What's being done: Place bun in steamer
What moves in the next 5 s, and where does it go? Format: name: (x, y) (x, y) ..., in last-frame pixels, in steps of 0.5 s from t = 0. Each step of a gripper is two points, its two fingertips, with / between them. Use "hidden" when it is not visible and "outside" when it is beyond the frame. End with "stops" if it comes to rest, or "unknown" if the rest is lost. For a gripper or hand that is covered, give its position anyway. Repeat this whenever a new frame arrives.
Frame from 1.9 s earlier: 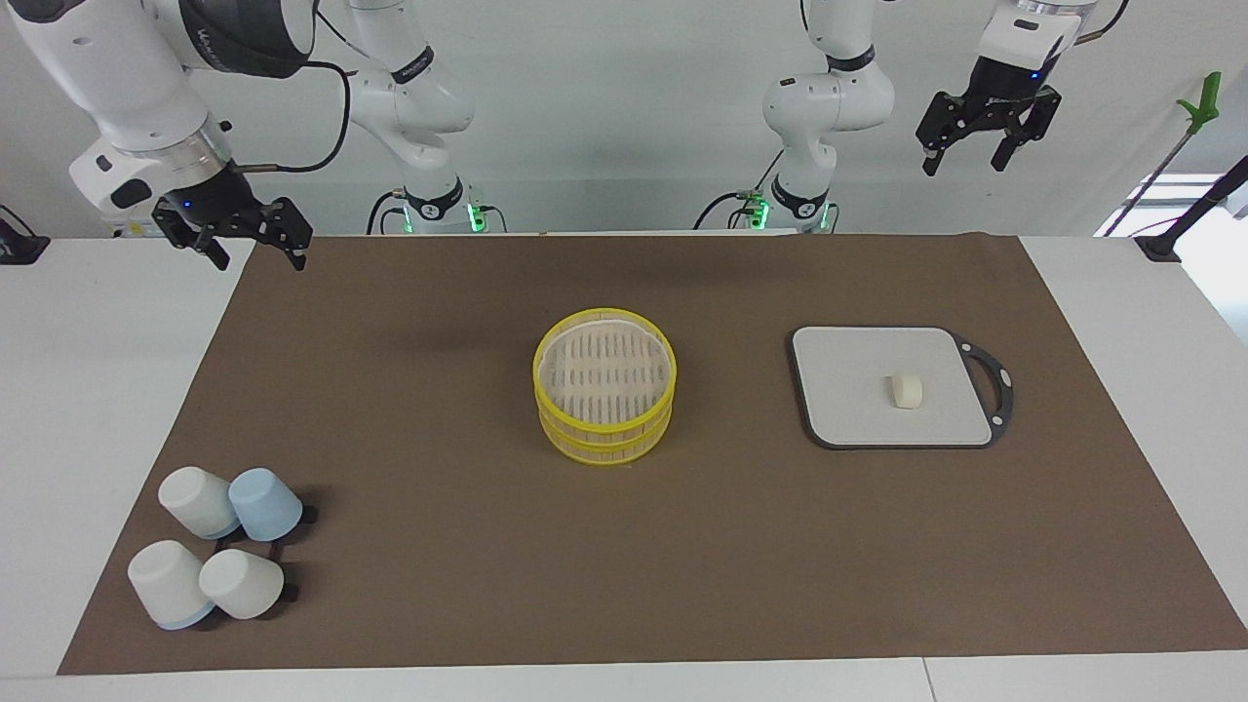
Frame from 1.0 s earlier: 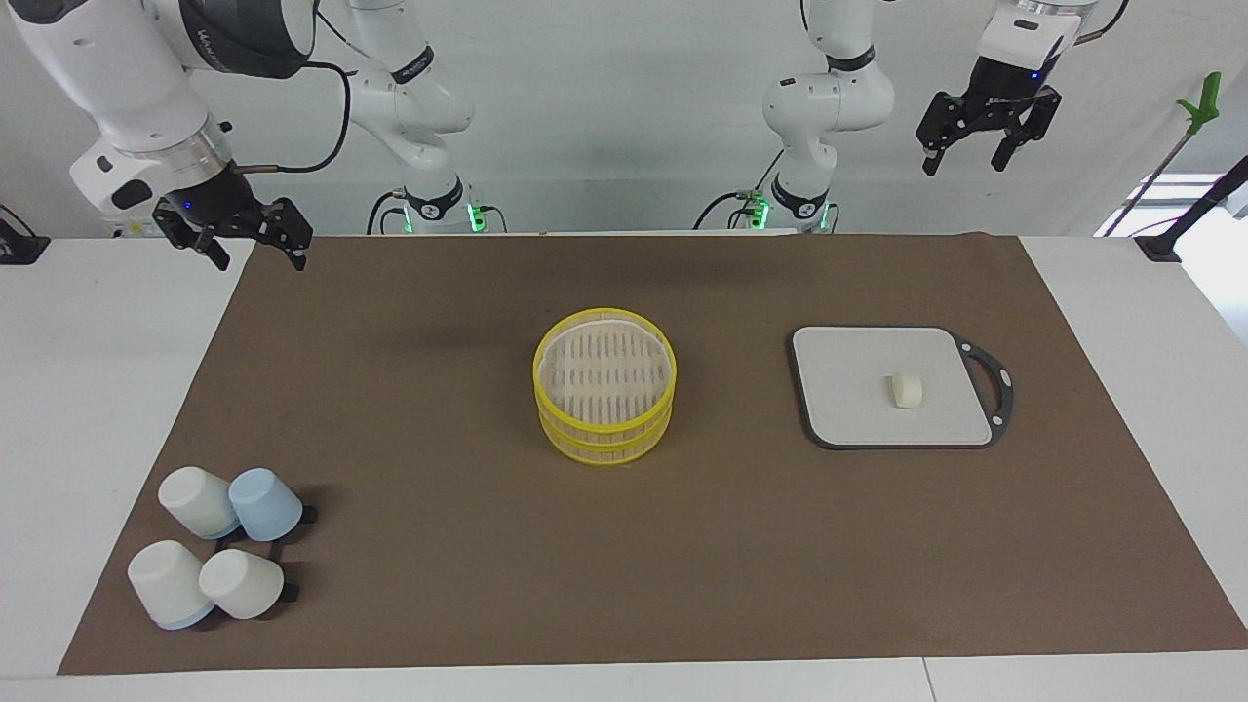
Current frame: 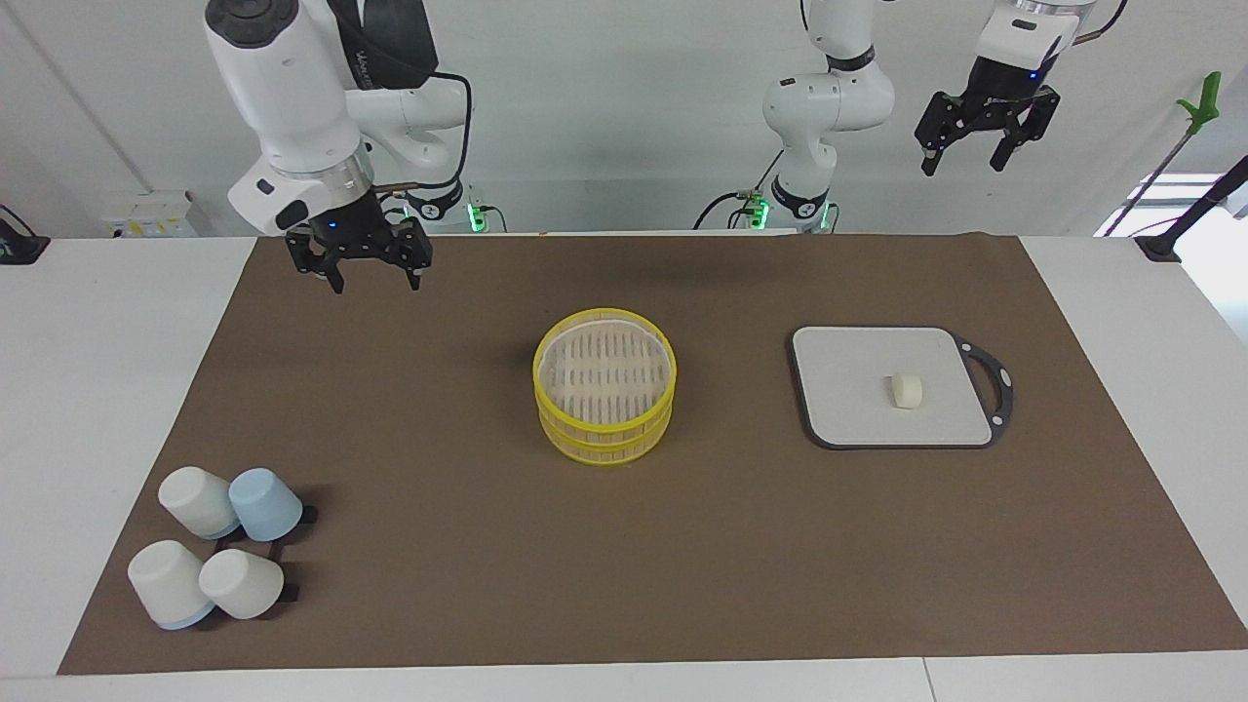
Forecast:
yellow-rimmed steamer lid: (605, 374) (605, 374) (605, 374) (605, 374) (605, 374) (605, 374) (605, 374) (596, 375) (541, 376) (379, 413) (288, 436)
small white bun: (907, 390) (907, 390) (907, 390) (907, 390) (907, 390) (907, 390) (907, 390) (909, 391) (909, 386) (818, 380) (674, 378)
robot's left gripper: (932, 171)/(996, 166) (942, 170)/(1002, 164) (933, 253)/(989, 247) (914, 304)/(966, 299) (898, 360)/(950, 360) (889, 381)/(940, 381) (892, 388)/(927, 389) (902, 390)/(914, 390) (909, 387)/(921, 386) (825, 378)/(839, 374) (657, 377)/(671, 372)
robot's right gripper: (346, 290)/(416, 287) (455, 320)/(522, 322) (535, 336)/(599, 341) (592, 343)/(653, 349) (630, 360)/(688, 364) (644, 371)/(697, 375) (668, 378)/(676, 378) (669, 375)/(674, 375) (638, 364)/(643, 364) (448, 404)/(454, 405) (374, 418)/(380, 418)

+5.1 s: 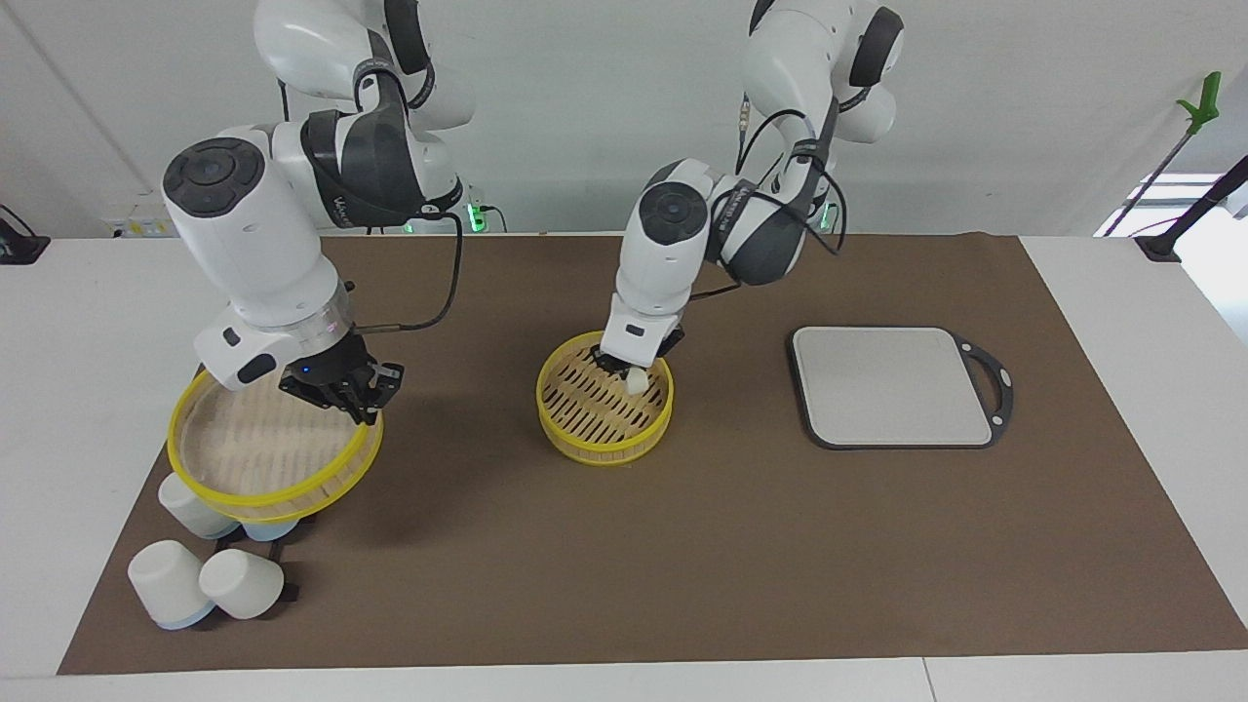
yellow-rimmed steamer lid: (275, 439) (281, 438) (282, 433) (317, 428) (474, 393) (567, 377) (594, 373) (600, 375) stops
small white bun: (636, 378) (615, 391) (606, 388) (605, 386) (605, 386) hidden hidden hidden hidden hidden hidden
robot's left gripper: (621, 377)/(635, 372) (601, 390)/(615, 384) (588, 389)/(615, 379) (626, 389)/(674, 367) (812, 375)/(858, 347) (944, 348)/(992, 330) (958, 311)/(1014, 300) (944, 288)/(1000, 281) stops
robot's right gripper: (364, 420)/(370, 420) (365, 420)/(371, 420) (365, 417)/(371, 417) (378, 420)/(384, 420) (541, 395)/(547, 395) (635, 387)/(640, 388) (661, 382)/(666, 383) (668, 384)/(672, 385) (670, 385)/(675, 386) stops

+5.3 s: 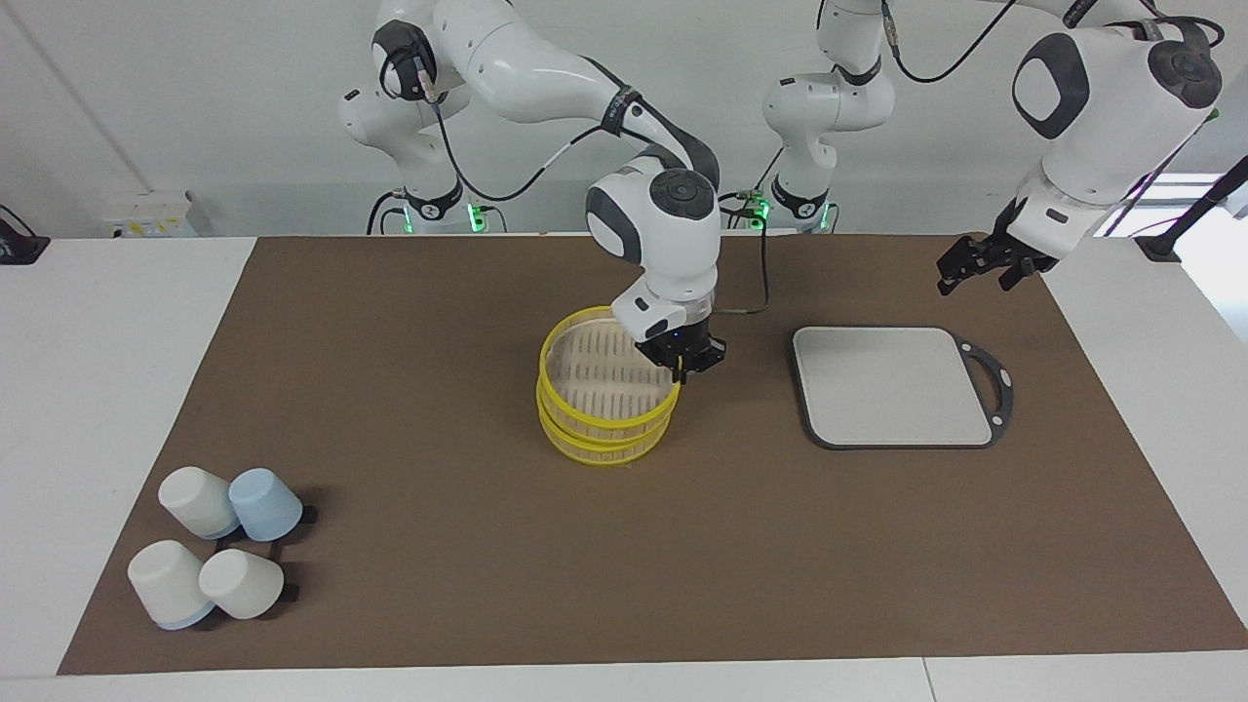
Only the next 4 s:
robot's right gripper: (677, 381)/(682, 382) (674, 383)/(679, 384) (670, 386)/(675, 387) (660, 384)/(684, 388) (549, 394)/(613, 400) (340, 395)/(412, 390) (262, 334)/(332, 332) (251, 307)/(320, 305) (241, 296)/(312, 294)

